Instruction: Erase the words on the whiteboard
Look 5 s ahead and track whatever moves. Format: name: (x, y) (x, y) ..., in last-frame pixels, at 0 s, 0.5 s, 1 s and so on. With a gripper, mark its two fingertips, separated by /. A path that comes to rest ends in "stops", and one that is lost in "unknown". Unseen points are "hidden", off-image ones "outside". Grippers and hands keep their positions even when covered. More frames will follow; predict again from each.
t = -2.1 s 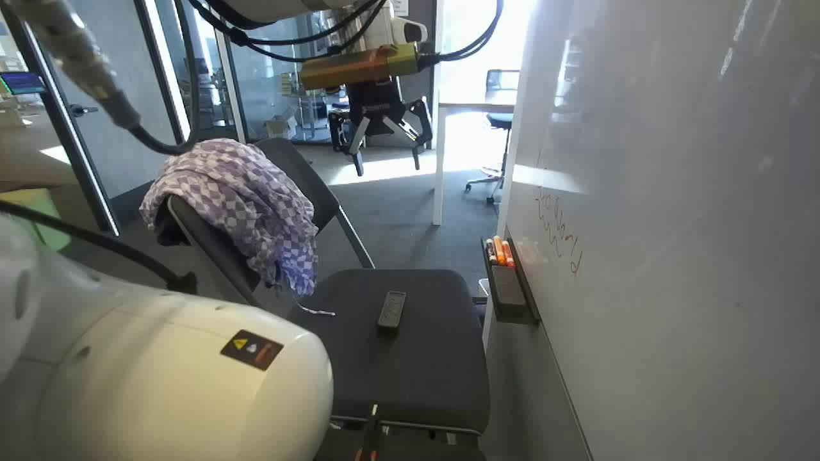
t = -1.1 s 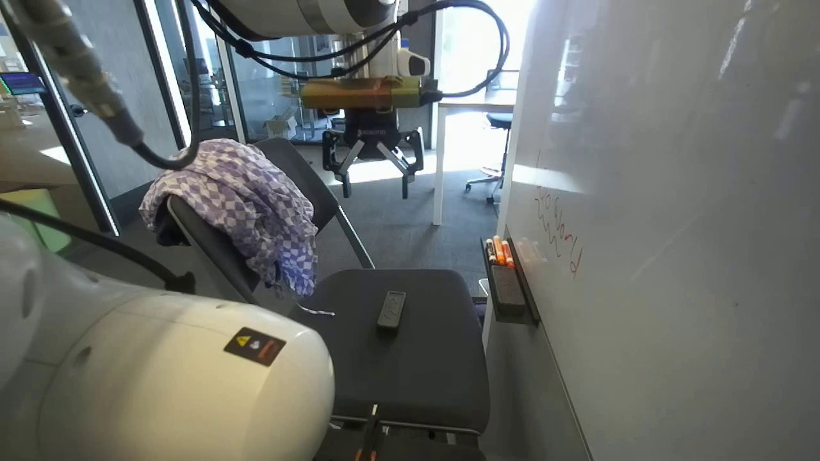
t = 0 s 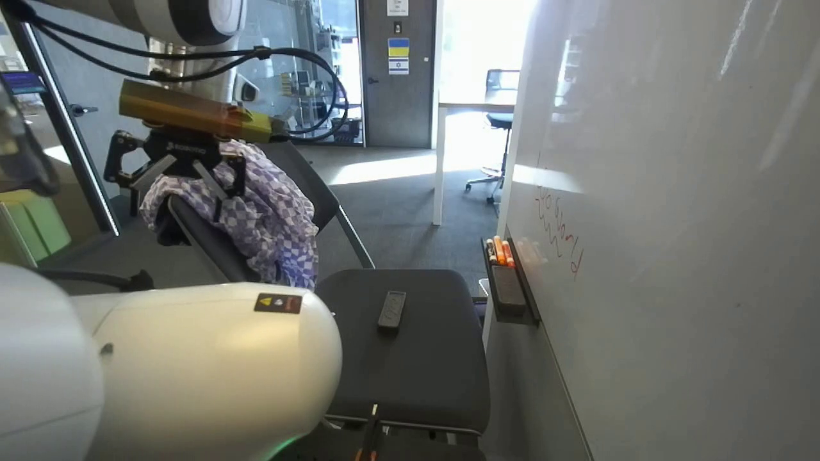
black swivel chair: (341, 302) (341, 302) (342, 301) (347, 299) (356, 293) (362, 287) stops
purple checkered cloth: (241, 206) (243, 206) (246, 205) (259, 199) (278, 187) (292, 178) (297, 177) stops
gripper: (218, 219)/(144, 215) (209, 218)/(149, 227) (205, 209)/(178, 216) (208, 197)/(186, 203) (223, 179)/(205, 185) (249, 175)/(222, 183) (244, 187)/(197, 194) (294, 161)/(248, 165) (345, 168)/(303, 163) (352, 203)/(315, 193) (341, 196)/(305, 185)

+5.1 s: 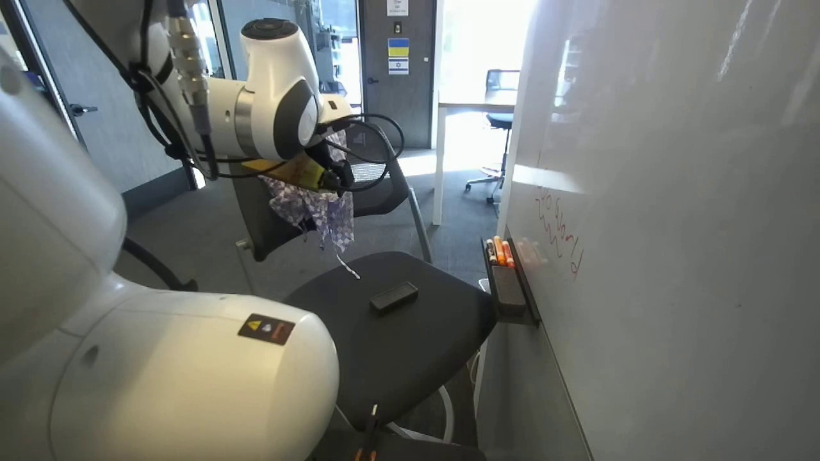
gripper: (340, 193)/(303, 183) (378, 210)/(347, 197) (408, 244)/(380, 230) (408, 270)/(383, 256) (407, 288)/(383, 272) (409, 297)/(387, 282) (406, 307)/(383, 291) (405, 308)/(382, 293) (402, 311)/(379, 296) (392, 308)/(376, 299) (389, 303)/(374, 297)

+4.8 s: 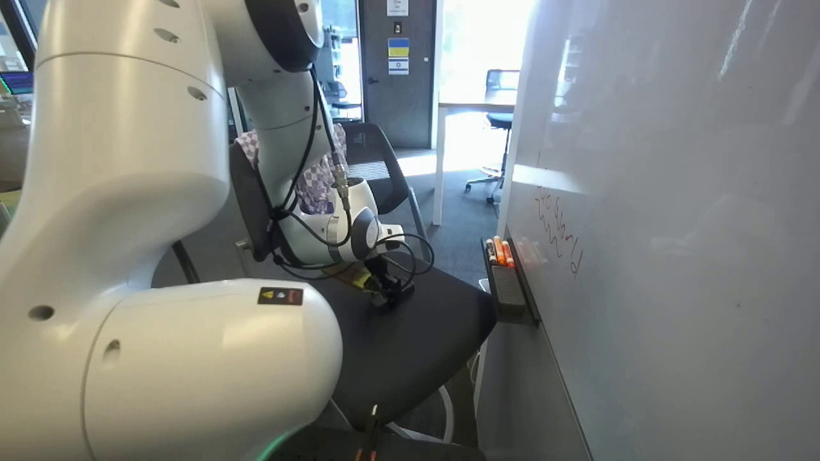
black whiteboard eraser: (392, 296) (390, 279) (398, 247) (419, 215) (437, 188) (465, 180) (503, 162) (523, 160) (526, 173) (530, 185) (538, 215)
gripper: (391, 305)/(376, 298) (390, 293)/(374, 290) (399, 258)/(382, 255) (419, 226)/(403, 222) (437, 201)/(422, 198) (465, 198)/(449, 195) (505, 175)/(487, 175) (534, 169)/(514, 169) (545, 172)/(525, 172) (537, 200)/(518, 198) (540, 240)/(526, 231)

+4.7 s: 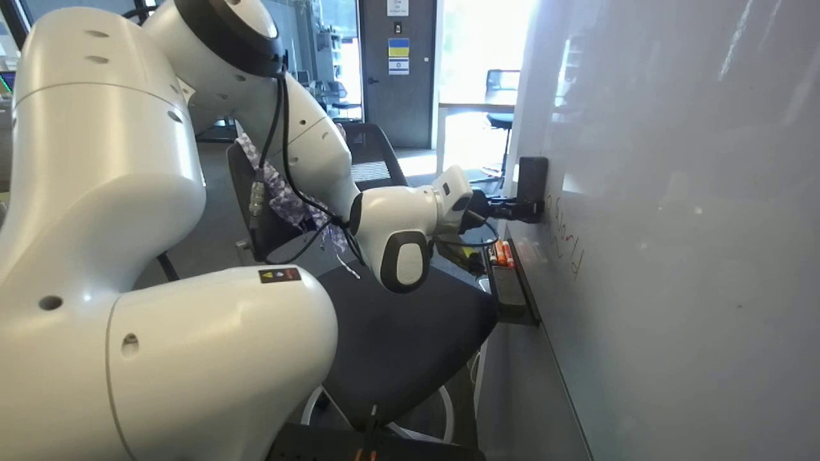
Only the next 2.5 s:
black whiteboard eraser: (532, 190) (541, 228) (551, 266) (548, 235) (525, 206) (547, 205)
gripper: (539, 206)/(521, 203) (540, 259)/(528, 248) (551, 292)/(545, 273) (554, 262)/(546, 242) (530, 227)/(521, 212) (554, 228)/(544, 212)

